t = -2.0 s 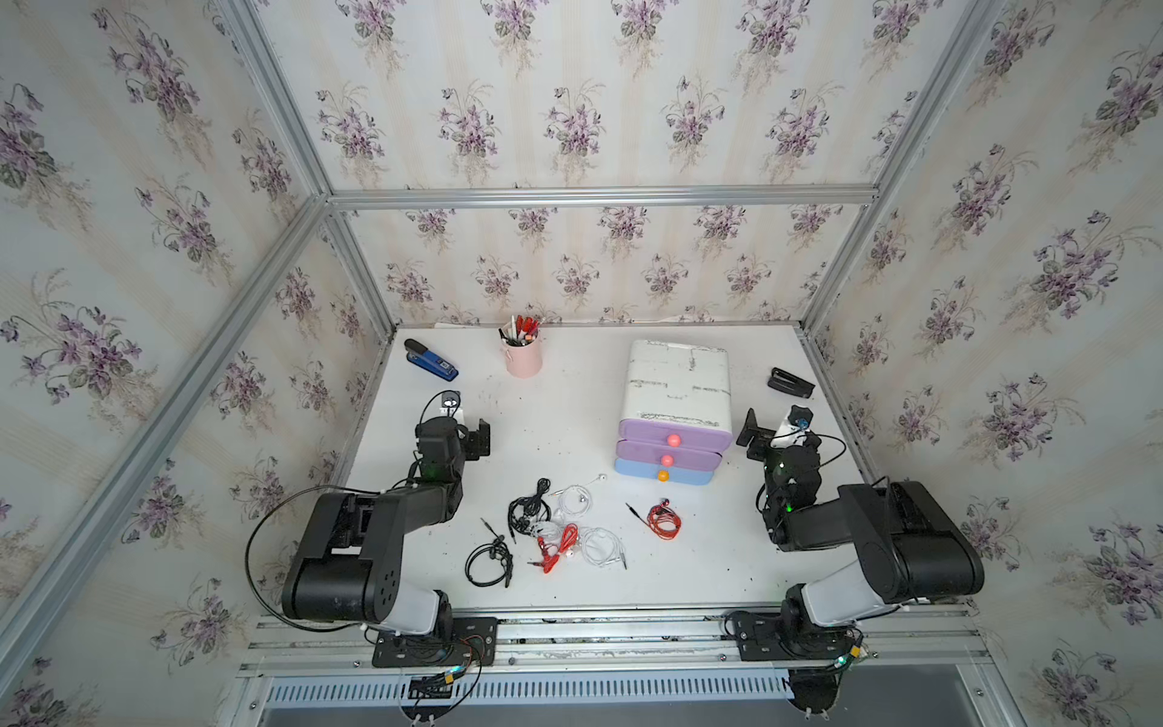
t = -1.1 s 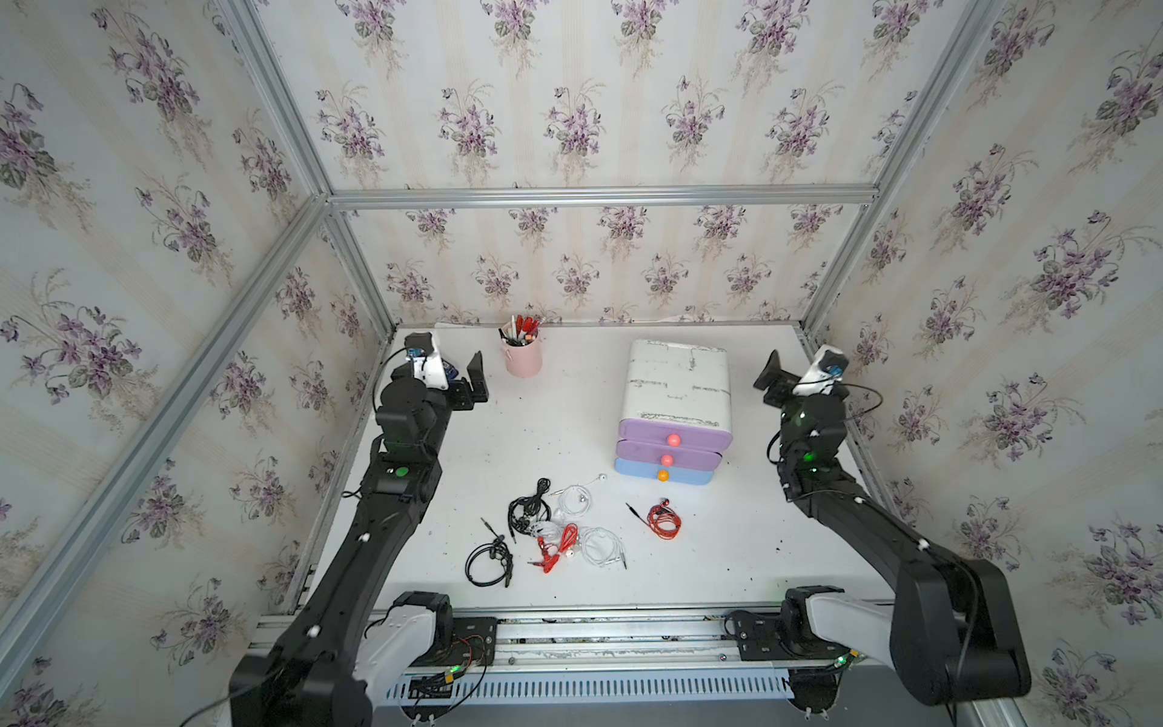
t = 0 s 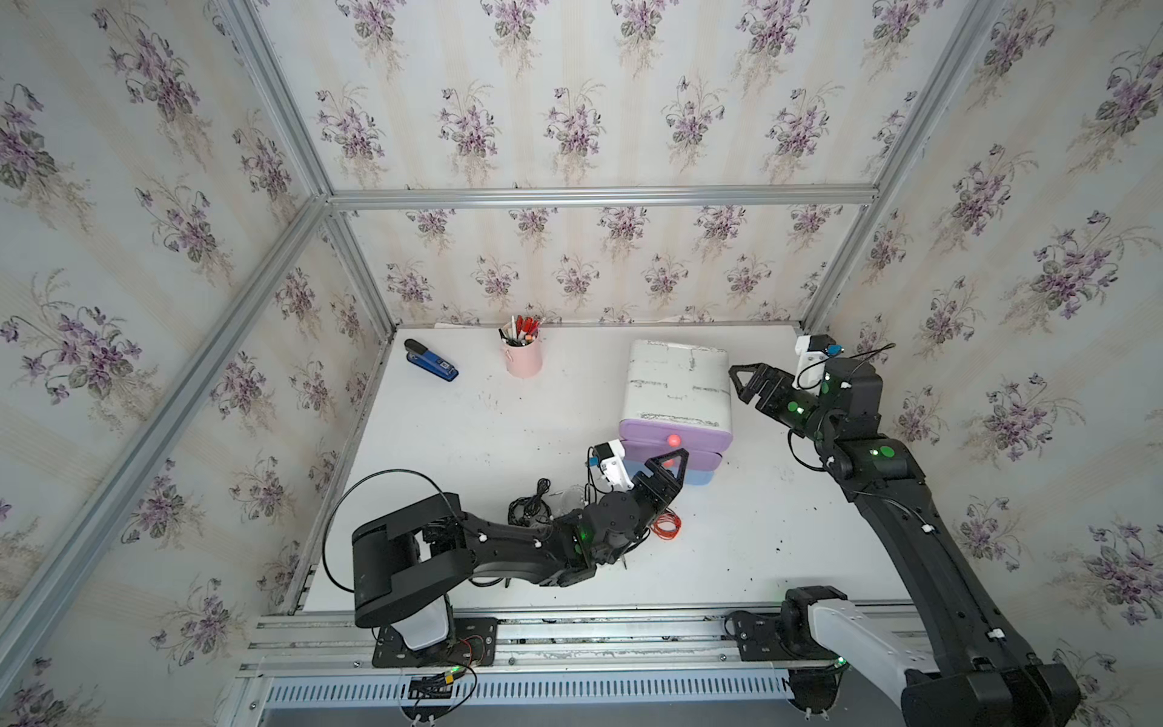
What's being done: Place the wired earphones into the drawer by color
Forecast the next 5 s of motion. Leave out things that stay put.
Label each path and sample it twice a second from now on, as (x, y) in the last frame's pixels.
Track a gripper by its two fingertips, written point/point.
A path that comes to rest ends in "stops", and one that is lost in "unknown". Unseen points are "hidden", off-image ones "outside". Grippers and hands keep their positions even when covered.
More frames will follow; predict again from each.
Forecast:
purple drawer with pink knob: (674, 414) (674, 414) (676, 414) (681, 413) (681, 435) (685, 473) stops
robot's left gripper: (671, 471)/(685, 452) (670, 452)/(679, 438) (673, 441)/(682, 430) (680, 441)/(684, 437) (677, 468)/(682, 464) (675, 511)/(680, 508) (657, 521)/(684, 504) (534, 518)/(562, 506) (497, 504)/(545, 492) (511, 505)/(553, 500) (530, 483)/(556, 483)
robot's right gripper: (732, 369)/(764, 388) (730, 377)/(761, 394) (727, 383)/(758, 399) (727, 383)/(758, 399) (728, 385)/(759, 401) (728, 389)/(759, 406) (728, 380)/(759, 396) (769, 373)/(810, 391) (760, 432)/(801, 452) (754, 439)/(782, 452) (749, 443)/(777, 456)

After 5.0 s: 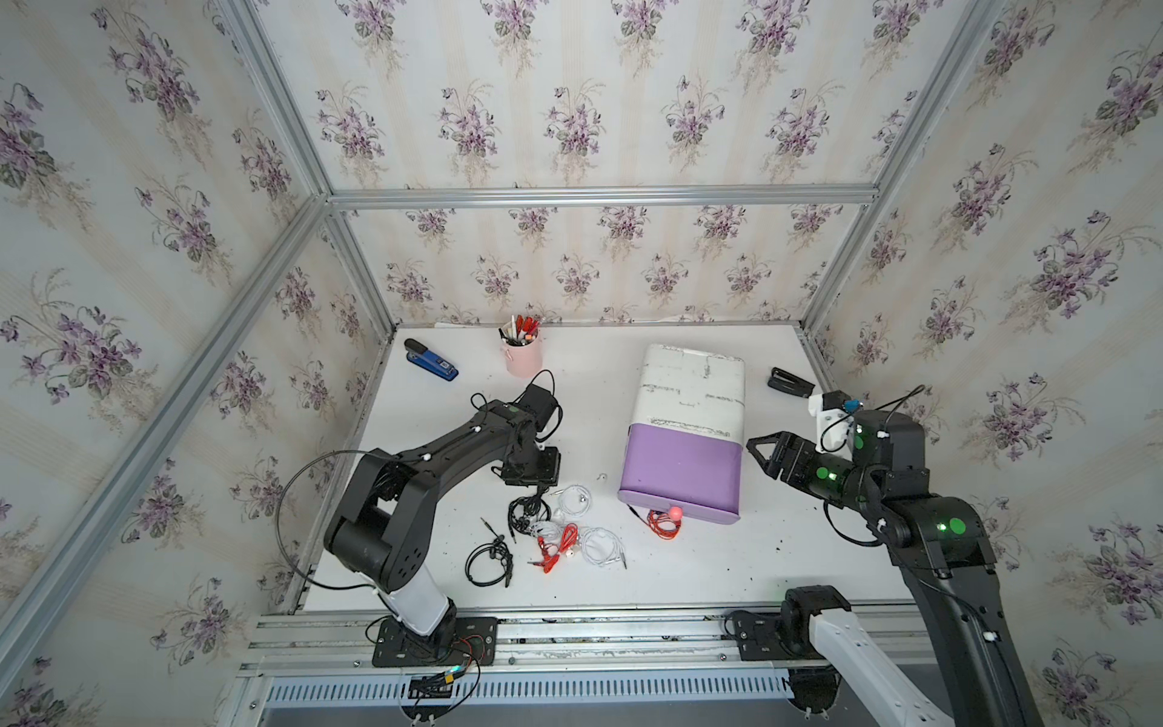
bundled black earphones: (538, 498) (533, 485) (528, 471) (527, 442) (538, 411) (558, 415) (566, 416) (583, 420) (687, 438) (701, 462) (700, 471)
robot's left gripper: (530, 483)/(556, 483) (529, 493)/(550, 495) (536, 476)/(540, 477) (522, 416)/(527, 417) (556, 388)/(560, 388) (567, 393)/(571, 394) (568, 399)/(572, 399) (545, 398)/(581, 401) (524, 410)/(564, 414) (515, 433)/(557, 437) (504, 466)/(547, 466)
robot's right gripper: (749, 443)/(777, 456) (746, 438)/(773, 451) (740, 436)/(765, 448) (734, 394)/(759, 405) (592, 422)/(612, 406) (546, 436)/(567, 418) (549, 421)/(554, 418) (574, 416)/(577, 414) (677, 434)/(681, 433) (694, 456)/(698, 456) (695, 470)/(712, 469)

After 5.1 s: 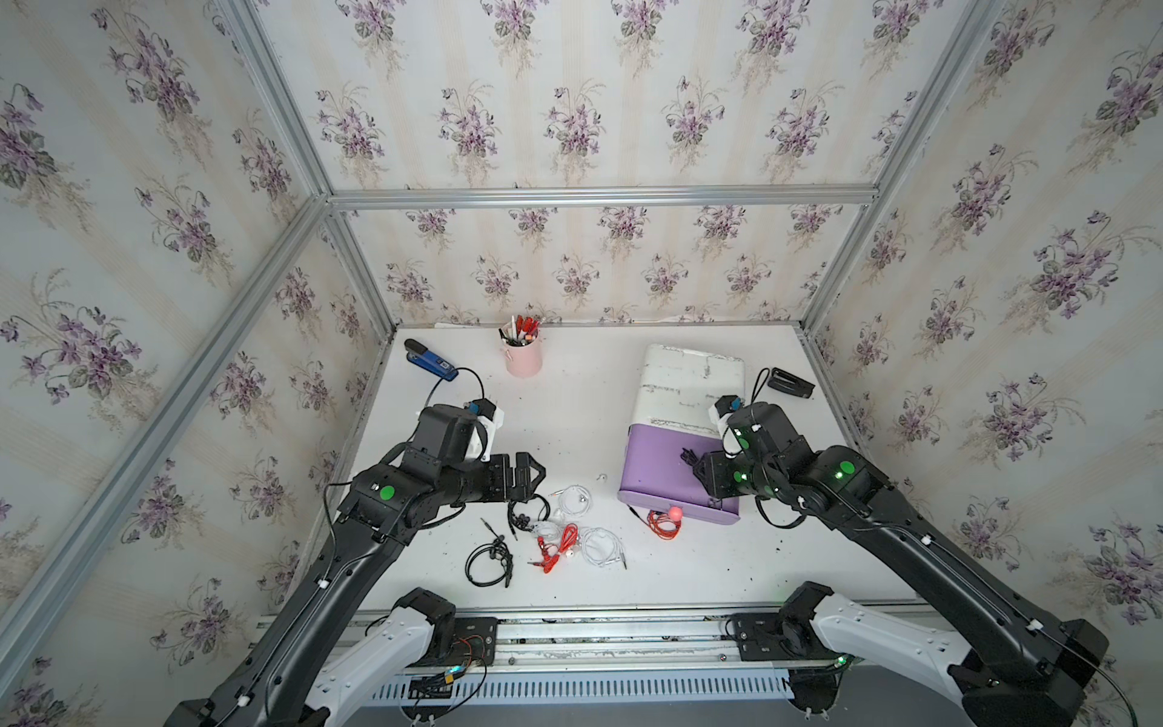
looped black earphones: (489, 560) (489, 560) (489, 560) (489, 560) (489, 560) (496, 550) (529, 490) (583, 418) (607, 405) stops
robot's left gripper: (500, 475)/(544, 473) (481, 544)/(527, 523) (481, 576)/(524, 559) (498, 570)/(529, 562) (505, 569)/(521, 566) (515, 561)/(516, 561) (523, 481)/(526, 481) (601, 416)/(603, 416) (617, 407)/(618, 407) stops
robot's right gripper: (695, 469)/(714, 467) (691, 428)/(716, 426) (694, 416)/(718, 414) (691, 422)/(714, 420) (692, 424)/(714, 422) (691, 425)/(713, 423) (664, 432)/(684, 431) (638, 422)/(645, 422) (629, 427)/(633, 428) (605, 425)/(608, 426) (595, 427)/(597, 428)

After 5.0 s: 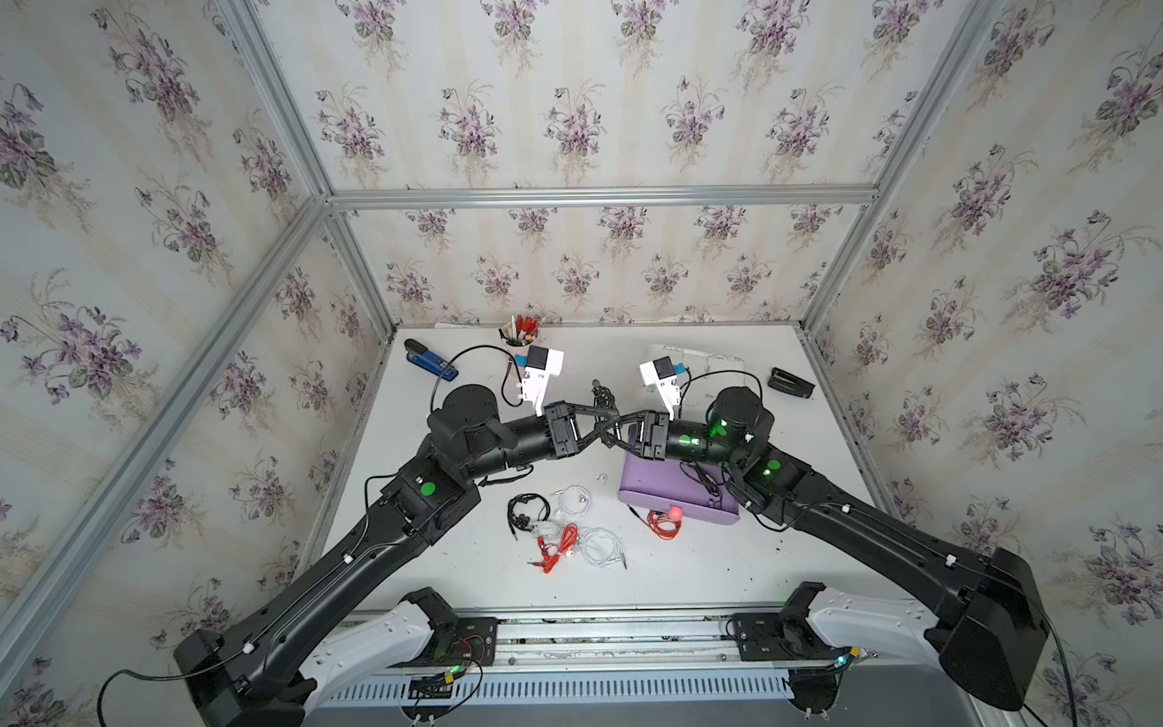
looped black earphones: (605, 414) (600, 416) (590, 423) (619, 426) (659, 436) (676, 450) (676, 461) (679, 468) (676, 472) (673, 465) (668, 465)
robot's left gripper: (617, 415)/(618, 415) (612, 419)/(613, 419) (596, 428)/(609, 423) (581, 443)/(603, 437) (571, 454)/(597, 450) (562, 463)/(590, 460) (560, 467)/(588, 464) (559, 472)/(587, 468) stops
robot's right gripper: (595, 427)/(597, 428) (595, 426)/(596, 426) (608, 422)/(609, 422) (645, 417)/(646, 417) (682, 427)/(683, 427) (691, 441)/(693, 441) (697, 453)/(698, 453) (702, 462)/(702, 463) (695, 464)/(696, 465) (694, 460)/(695, 461) (686, 460)/(686, 460)

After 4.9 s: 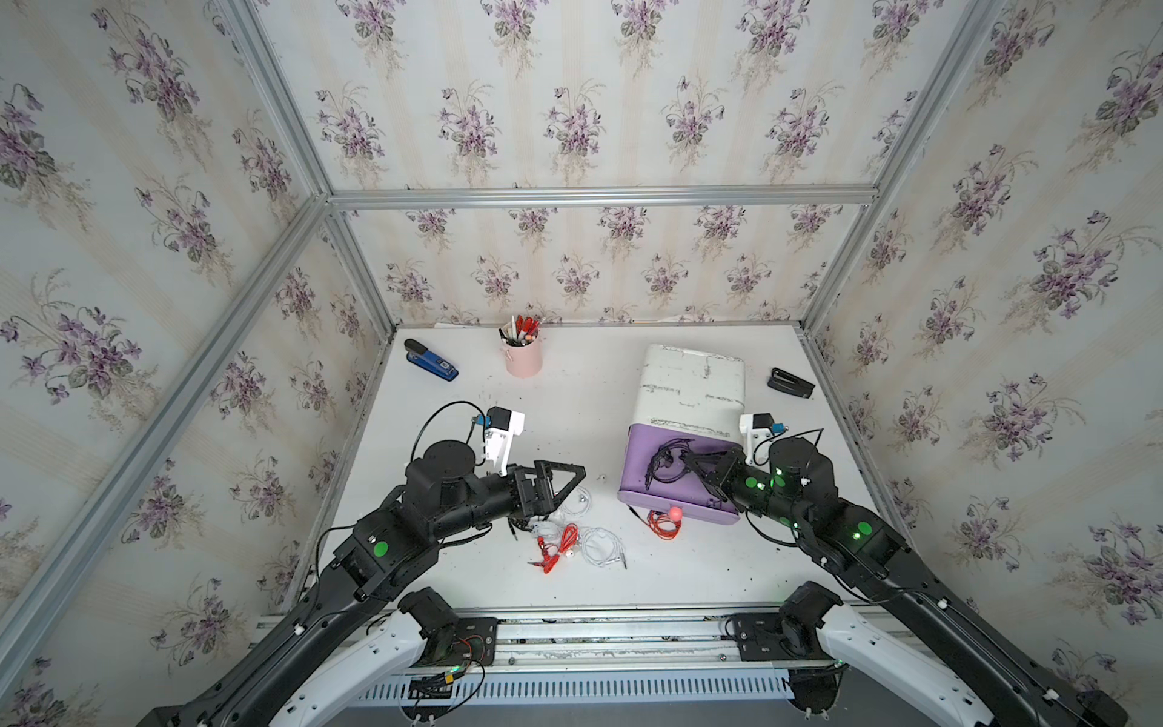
coiled black earphones: (527, 513) (527, 513) (527, 513) (527, 513) (527, 513) (527, 513) (527, 510) (518, 499) (534, 484) (556, 469) (569, 464)
robot's left gripper: (554, 474)/(584, 471) (550, 480)/(581, 477) (533, 485)/(572, 480) (483, 528)/(527, 517) (488, 515)/(517, 509) (497, 509)/(519, 507) (506, 513)/(513, 512) (500, 503)/(501, 503) (492, 459)/(493, 459) (530, 445)/(531, 445) (554, 456)/(555, 456)
robot's right gripper: (687, 458)/(688, 459) (680, 461)/(687, 469) (702, 444)/(714, 453) (691, 432)/(706, 437) (689, 439)/(703, 443) (685, 439)/(699, 444) (682, 438)/(695, 443) (682, 437)/(696, 442) (676, 425)/(693, 430) (624, 417)/(638, 415) (575, 437)/(592, 429)

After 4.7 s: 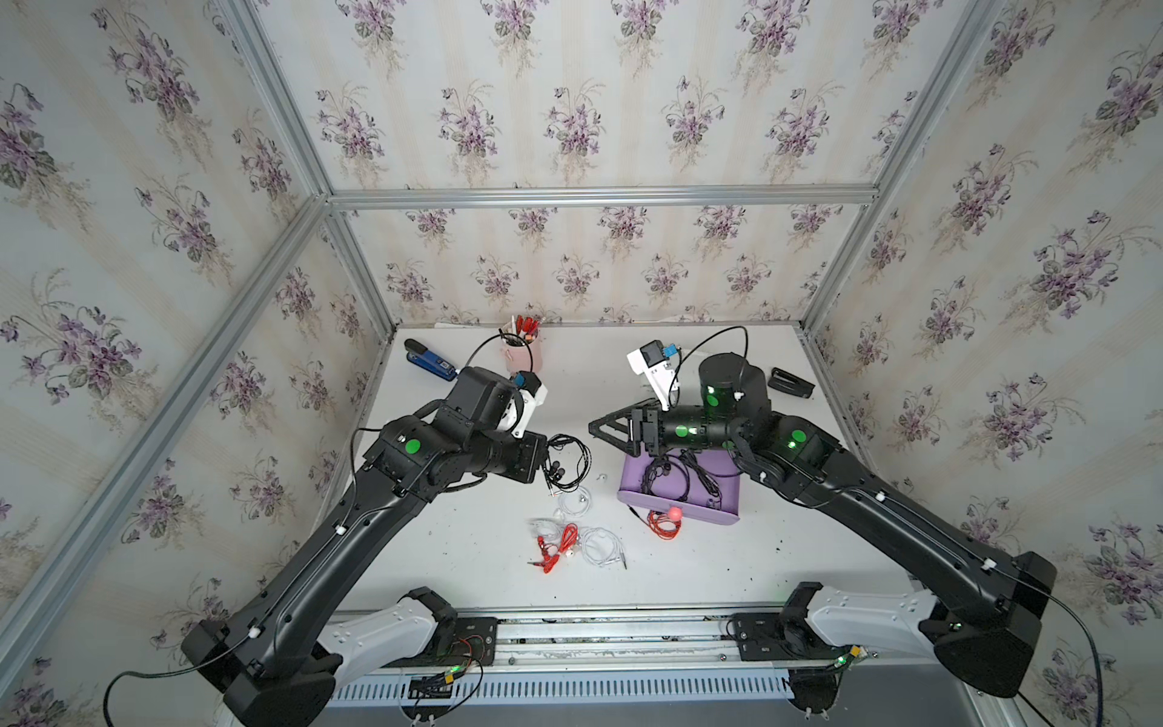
coiled black earphones: (565, 463) (572, 465) (577, 465) (600, 455) (645, 445) (662, 463) stops
robot's left gripper: (546, 454)/(547, 455) (555, 457)/(556, 457) (555, 457)/(556, 457) (543, 447)/(576, 458) (521, 439)/(563, 453) (521, 445)/(563, 459) (520, 447)/(562, 460) (520, 448)/(563, 461) (560, 500)/(592, 511) (657, 534)/(657, 534) (664, 514)/(665, 514)
robot's right gripper: (591, 427)/(606, 420) (575, 441)/(590, 434) (581, 447)/(583, 446) (590, 441)/(591, 440) (669, 424)/(670, 424) (669, 448)/(671, 448) (668, 451)/(670, 451) (668, 448)/(680, 449) (688, 405)/(705, 406) (703, 375)/(711, 377) (702, 367)/(705, 368)

